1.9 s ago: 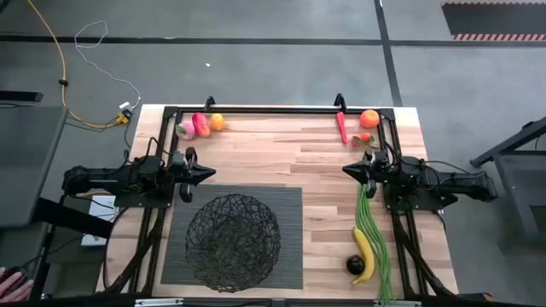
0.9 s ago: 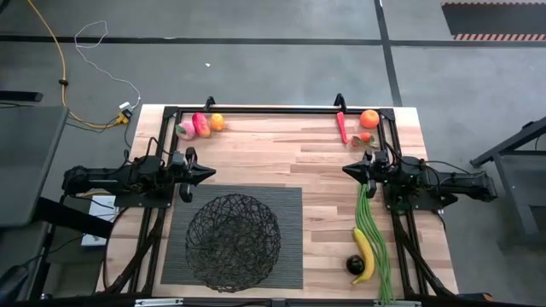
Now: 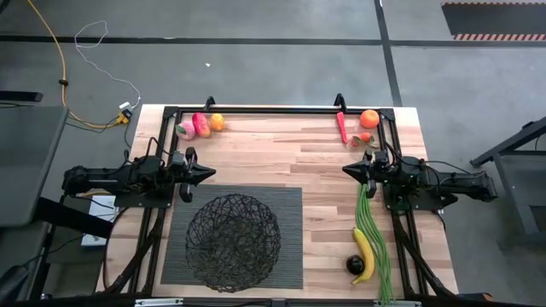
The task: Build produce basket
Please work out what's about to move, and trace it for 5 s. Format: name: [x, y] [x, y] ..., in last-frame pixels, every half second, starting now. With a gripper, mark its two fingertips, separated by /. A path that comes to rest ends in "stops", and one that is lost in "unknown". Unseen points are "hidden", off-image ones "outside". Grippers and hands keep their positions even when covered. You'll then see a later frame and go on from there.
robot's left gripper: [216, 173]/[216, 173] [216, 173]/[216, 173] [216, 173]/[216, 173] [216, 173]/[216, 173] [216, 173]/[216, 173] [216, 172]/[216, 172] [206, 156]/[206, 156] [202, 145]/[202, 145] stops
robot's right gripper: [342, 169]/[342, 169] [342, 169]/[342, 169] [342, 169]/[342, 169] [342, 169]/[342, 169] [368, 141]/[368, 141] [351, 145]/[351, 145] [342, 148]/[342, 148] [343, 143]/[343, 143] [343, 143]/[343, 143] [339, 125]/[340, 125] [338, 128]/[349, 124]

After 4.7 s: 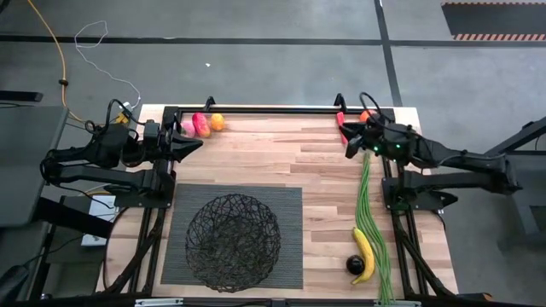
red lychee cluster: hidden [363, 139] [363, 139] [363, 139] hidden hidden hidden hidden hidden [362, 135] [351, 126]
robot's right gripper: [339, 126]/[342, 124] [345, 123]/[359, 119] [356, 128]/[372, 127] [360, 143]/[375, 142] [362, 149]/[375, 143] [364, 149]/[372, 145] [366, 147]/[372, 145] [366, 149]/[372, 147] [368, 148]/[370, 148] [371, 148]/[371, 148] [360, 133]/[360, 133]

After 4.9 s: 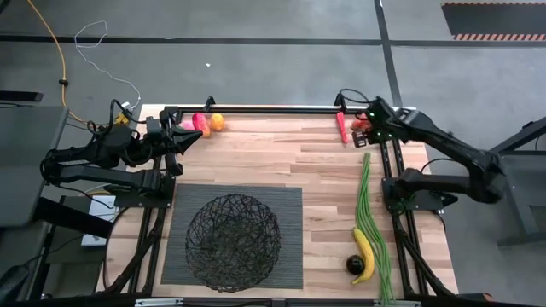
red lychee cluster: [359, 125] [321, 130] [293, 165] [288, 172] [263, 204] [244, 237] [243, 238] [243, 238] [244, 237] [246, 236] [248, 234]
robot's left gripper: [204, 133]/[204, 133] [205, 136]/[205, 137] [221, 157]/[221, 157] [219, 153]/[219, 153] stops
robot's right gripper: [367, 136]/[367, 136] [320, 143]/[320, 143] [292, 174]/[292, 174] [292, 173]/[292, 173] [269, 212]/[269, 212] [256, 231]/[256, 231] [255, 232]/[255, 232] [256, 231]/[256, 231] [259, 229]/[259, 228] [259, 230]/[257, 223] [264, 220]/[262, 211]

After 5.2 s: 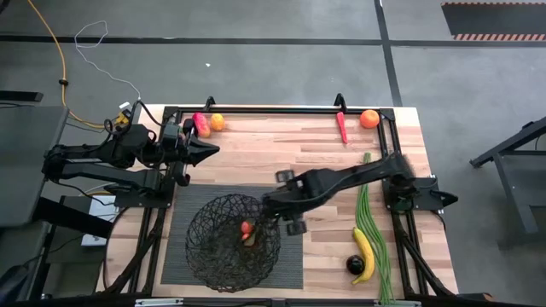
robot's left gripper: [219, 149]/[219, 149] [219, 149]/[219, 149] [219, 149]/[219, 149] [219, 149]/[219, 149] [219, 150]/[219, 150] [220, 140]/[221, 151] [218, 130]/[222, 150] [216, 117]/[227, 129] [199, 111]/[216, 112] [195, 119]/[212, 117] [195, 120]/[211, 115]
robot's right gripper: [284, 209]/[282, 201] [301, 190]/[302, 181] [310, 158]/[310, 150] [309, 156]/[309, 152] [309, 155]/[309, 155] stops

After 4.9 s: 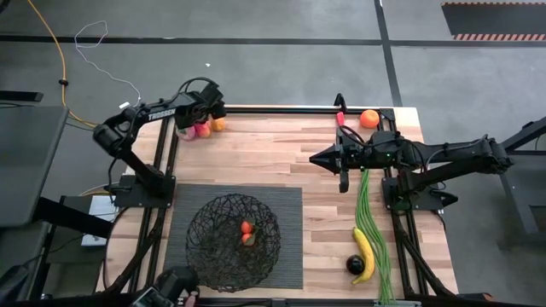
red-orange mango: [201, 125] [201, 125] [201, 125] [201, 125] [201, 125] [203, 125] [203, 124] hidden [197, 73] [212, 91] [221, 124]
robot's left gripper: [195, 121]/[211, 116] [194, 121]/[210, 117] [192, 124]/[208, 118] [194, 122]/[209, 116] [194, 126]/[208, 121] [198, 131]/[212, 127] [199, 132]/[212, 127] [198, 127]/[209, 124] [194, 91]/[205, 87] [214, 92]/[221, 99] [233, 146]/[233, 159]

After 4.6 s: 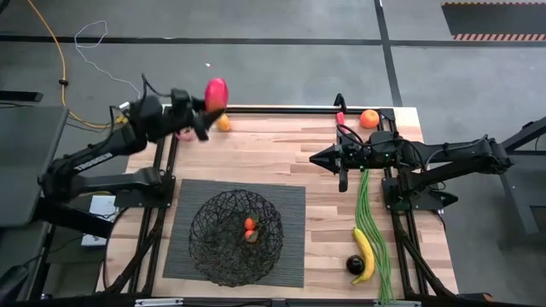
red-orange mango: [216, 96] [222, 131] [228, 159] [231, 160] [232, 202] [237, 218] stops
robot's left gripper: [221, 103]/[225, 112] [234, 152]/[234, 167] [235, 156]/[235, 172] [237, 160]/[237, 176] [231, 208]/[226, 223] [227, 218]/[230, 232] [227, 216]/[231, 229] [226, 215]/[232, 233] [235, 211]/[237, 231] [235, 139]/[238, 161] [231, 143]/[229, 162]

